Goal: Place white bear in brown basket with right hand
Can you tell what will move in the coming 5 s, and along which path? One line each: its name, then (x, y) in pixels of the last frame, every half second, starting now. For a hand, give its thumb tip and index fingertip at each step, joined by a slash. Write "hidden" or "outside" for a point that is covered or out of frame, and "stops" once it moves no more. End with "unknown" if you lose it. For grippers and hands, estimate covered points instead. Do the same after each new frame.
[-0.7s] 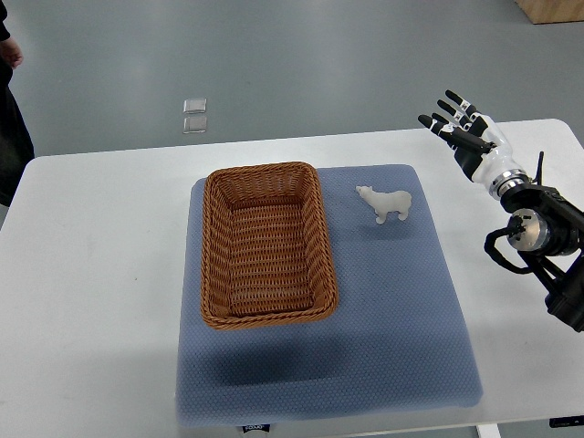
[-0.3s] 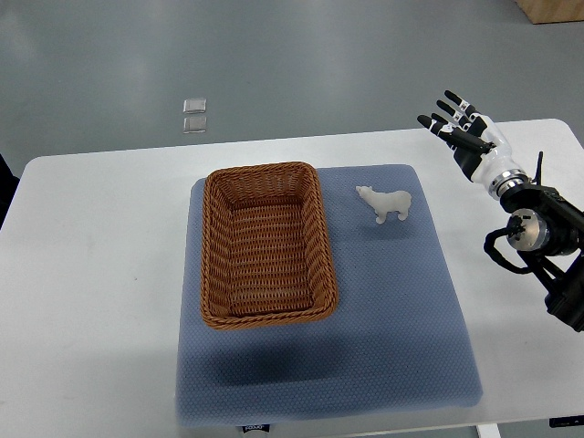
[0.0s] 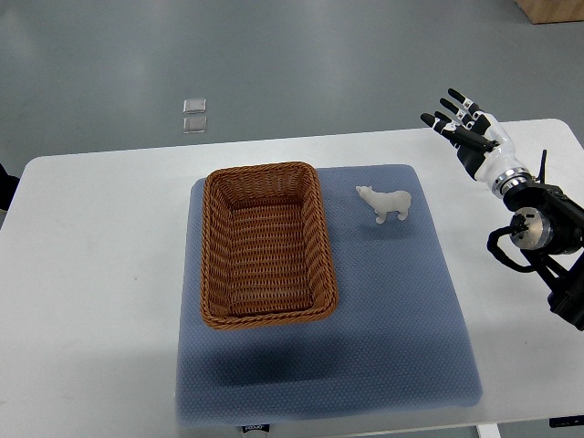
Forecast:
white toy bear: (386, 203) (386, 203) (386, 203) (386, 203) (386, 203) (386, 203) (386, 203) (386, 203) (386, 203) (382, 195) (361, 154)
right robot hand: (422, 117)/(435, 117) (419, 114)/(432, 115) (415, 114)/(428, 114) (398, 129)/(415, 124) (397, 169)/(394, 134) (401, 204)/(379, 149) (403, 217)/(379, 173) (405, 219)/(383, 185) (401, 217)/(384, 188) (397, 208)/(383, 183) (376, 167)/(362, 143)

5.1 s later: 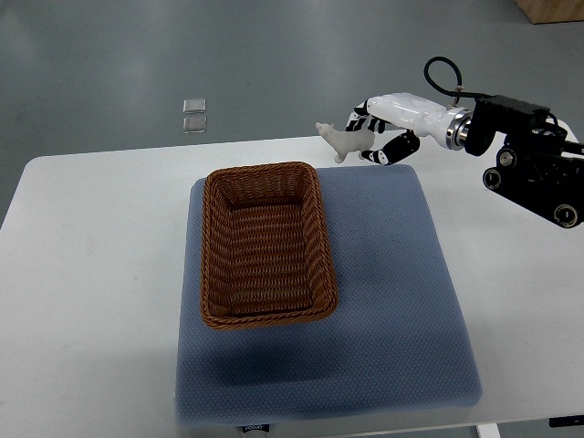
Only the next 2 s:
white toy bear: (347, 141) (278, 186) (265, 233) (268, 228) (271, 224)
right robot hand: (362, 155)/(348, 130) (296, 196)/(278, 172) (317, 184)/(281, 132) (368, 142)/(363, 114) (409, 108)/(430, 99)

